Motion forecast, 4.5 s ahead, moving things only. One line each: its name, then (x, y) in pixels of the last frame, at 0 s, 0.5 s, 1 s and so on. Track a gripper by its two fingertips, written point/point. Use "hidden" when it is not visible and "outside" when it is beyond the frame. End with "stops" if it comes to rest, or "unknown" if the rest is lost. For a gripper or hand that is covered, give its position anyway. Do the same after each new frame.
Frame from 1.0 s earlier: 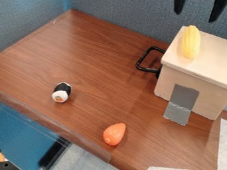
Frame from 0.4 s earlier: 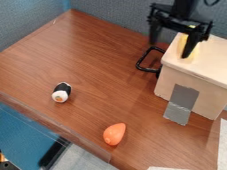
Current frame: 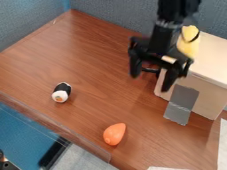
orange toy carrot: (114, 134) (114, 134) (114, 134) (114, 134) (114, 134) (117, 99) (117, 57) (109, 42) (100, 52) (99, 53)
black robot gripper: (134, 77)/(164, 91) (119, 99)/(146, 116) (106, 116)/(131, 135) (101, 125)/(123, 143) (100, 134)/(118, 150) (104, 102)/(121, 113) (106, 62)/(124, 69) (99, 47)/(116, 52) (90, 56)/(105, 61) (89, 56)/(104, 62)

